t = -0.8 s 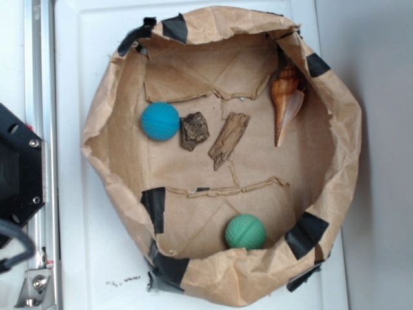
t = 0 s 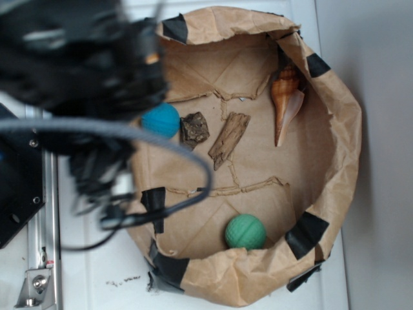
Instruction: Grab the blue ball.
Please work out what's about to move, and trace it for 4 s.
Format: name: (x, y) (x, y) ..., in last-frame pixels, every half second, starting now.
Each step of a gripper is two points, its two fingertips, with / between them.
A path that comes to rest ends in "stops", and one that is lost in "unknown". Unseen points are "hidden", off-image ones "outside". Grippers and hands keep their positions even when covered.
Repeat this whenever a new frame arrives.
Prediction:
black robot gripper: (119, 181)/(129, 74) (157, 184)/(169, 82) (173, 182)/(187, 85) (161, 170)/(177, 80) (156, 160)/(173, 80) (152, 154)/(169, 85) (152, 152)/(167, 92) (147, 147)/(160, 101) (152, 144)/(163, 104)

